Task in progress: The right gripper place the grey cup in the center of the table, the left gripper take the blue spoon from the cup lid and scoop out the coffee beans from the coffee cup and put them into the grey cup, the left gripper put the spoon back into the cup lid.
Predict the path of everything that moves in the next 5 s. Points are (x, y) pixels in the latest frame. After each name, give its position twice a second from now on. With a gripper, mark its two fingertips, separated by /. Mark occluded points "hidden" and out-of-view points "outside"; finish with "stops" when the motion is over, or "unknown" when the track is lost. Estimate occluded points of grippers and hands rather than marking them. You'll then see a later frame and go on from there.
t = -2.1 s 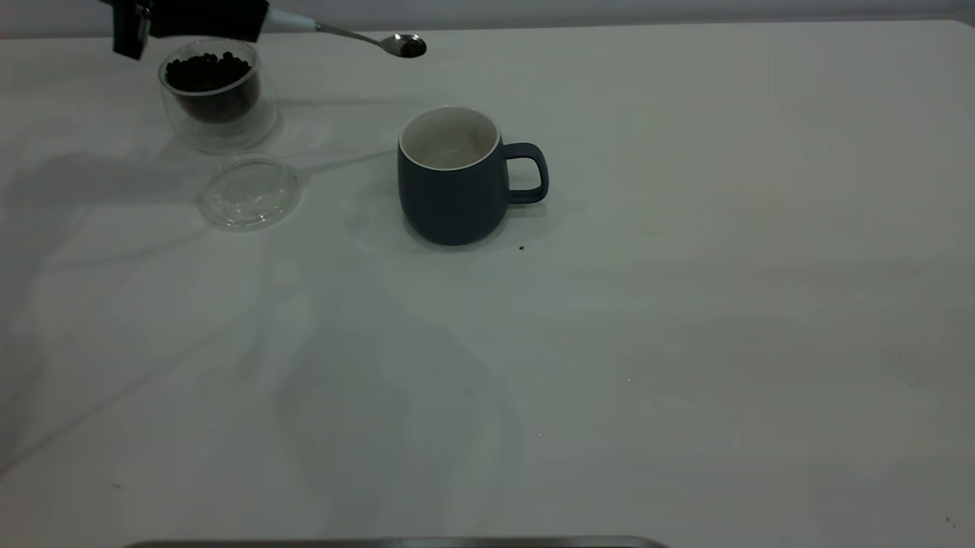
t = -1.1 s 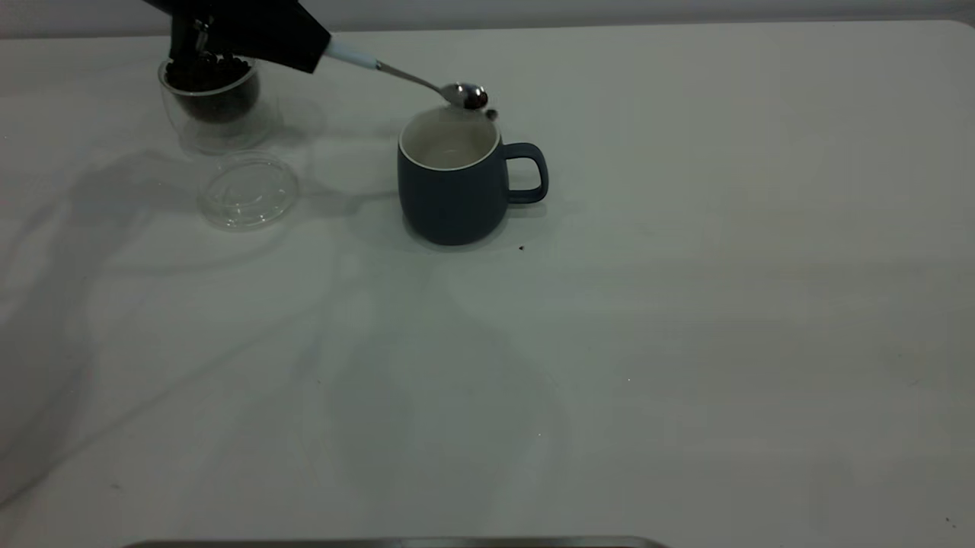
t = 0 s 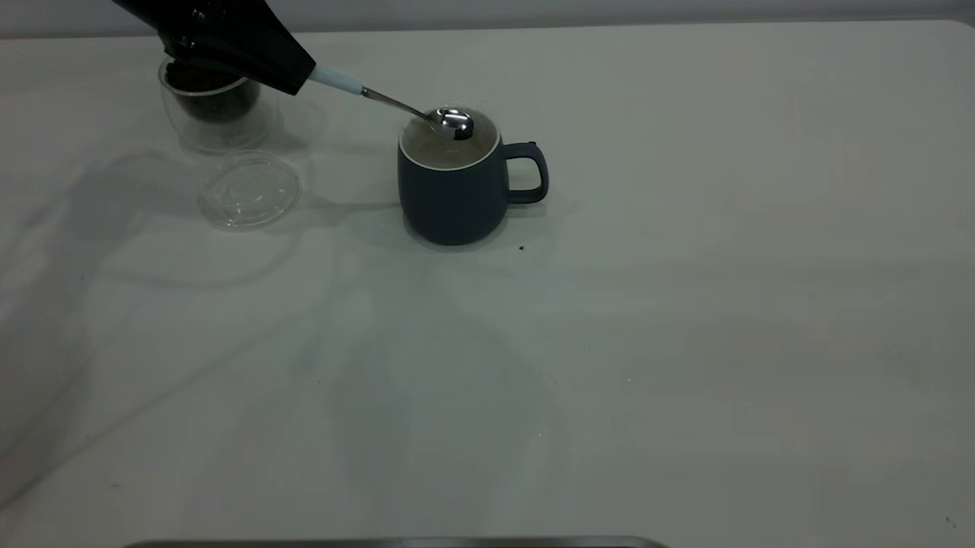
blue-handled spoon: (382, 97) (366, 46) hidden hidden (133, 158) (164, 179) (191, 188) (194, 180) (196, 177) (206, 172) (213, 183)
robot's left gripper: (302, 72)/(306, 66) (278, 11)/(281, 6) outside outside outside/(2, 122) (99, 188)/(102, 176) (130, 206)/(132, 194) (130, 198)/(131, 186) (131, 193)/(132, 181) (142, 191)/(143, 179) (151, 205)/(152, 193)

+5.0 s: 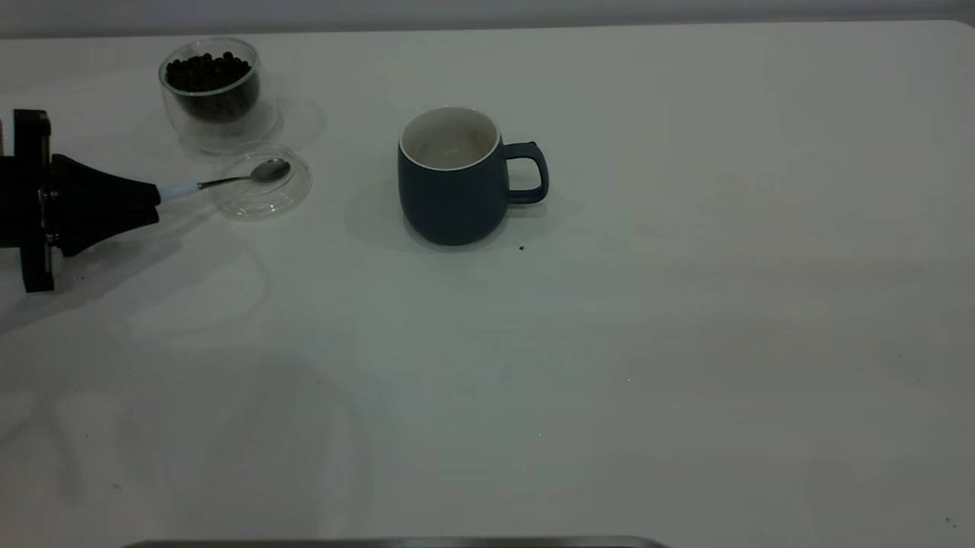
robot's left gripper: (151, 205)/(152, 193) (149, 207)/(150, 178) (149, 203)/(149, 159) (144, 204)/(142, 160) (135, 219)/(137, 176) outside outside outside outside outside outside

